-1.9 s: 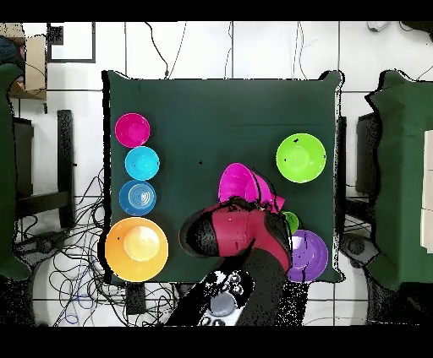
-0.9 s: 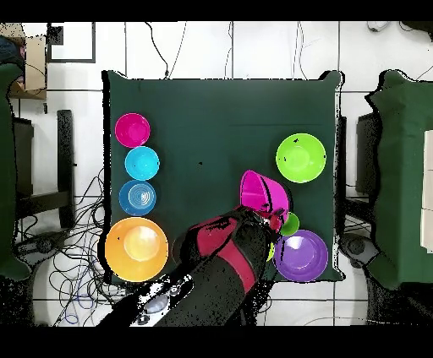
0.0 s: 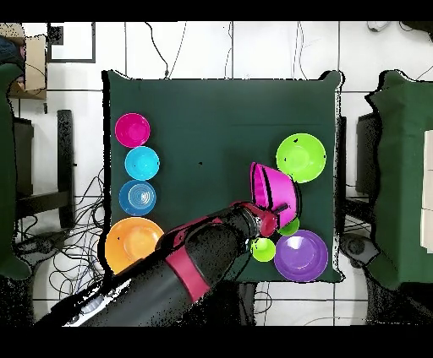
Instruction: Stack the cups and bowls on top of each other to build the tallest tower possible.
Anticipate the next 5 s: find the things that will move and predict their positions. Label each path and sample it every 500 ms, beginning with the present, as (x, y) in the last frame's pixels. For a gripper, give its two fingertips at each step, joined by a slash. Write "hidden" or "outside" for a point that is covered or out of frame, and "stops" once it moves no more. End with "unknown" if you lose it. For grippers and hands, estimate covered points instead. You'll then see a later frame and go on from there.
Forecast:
large magenta bowl: (273, 196) (272, 188) (262, 177) (255, 173) (256, 176) (259, 181) (257, 182) (255, 180) (253, 178) (249, 178) (247, 177)
gripper: (285, 203)/(285, 203) (283, 194)/(283, 194) (272, 183)/(272, 183) (264, 179)/(264, 179) (264, 183)/(264, 183) (267, 193)/(267, 193) (264, 194)/(264, 194) (263, 194)/(263, 194) (261, 193)/(261, 193) (256, 193)/(256, 193) (256, 192)/(256, 192)

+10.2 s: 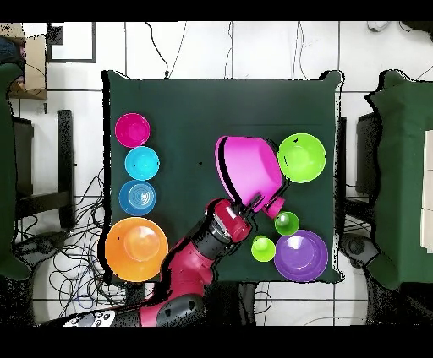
large magenta bowl: (248, 173) (250, 174) (253, 176) (250, 174) (253, 174) (255, 173) (256, 173) (254, 174) (253, 175) stops
gripper: (258, 191)/(258, 191) (259, 193)/(259, 193) (262, 195)/(262, 195) (260, 194)/(260, 194) (262, 194)/(262, 194) (265, 196)/(265, 196) (266, 197)/(266, 197) (264, 196)/(264, 196) (263, 196)/(263, 196) (265, 198)/(265, 198) (267, 199)/(267, 199)

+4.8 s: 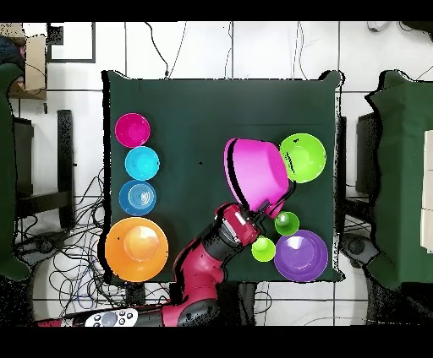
large magenta bowl: (256, 176) (258, 176) (257, 177) (254, 178) (252, 179) (253, 180) (250, 189) (247, 192) (247, 191) (252, 192) (248, 190)
gripper: (266, 198)/(266, 198) (268, 201)/(268, 201) (268, 202)/(268, 202) (265, 206)/(265, 206) (263, 208)/(263, 208) (264, 209)/(264, 209) (262, 207)/(266, 212) (259, 203)/(270, 217) stops

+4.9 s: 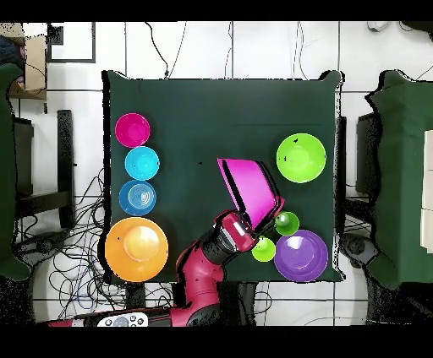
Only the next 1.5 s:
large magenta bowl: (248, 190) (248, 190) (256, 192) (262, 182)
gripper: (259, 203)/(270, 217) (258, 202)/(269, 217) (262, 201)/(273, 215) (268, 206)/(268, 206)

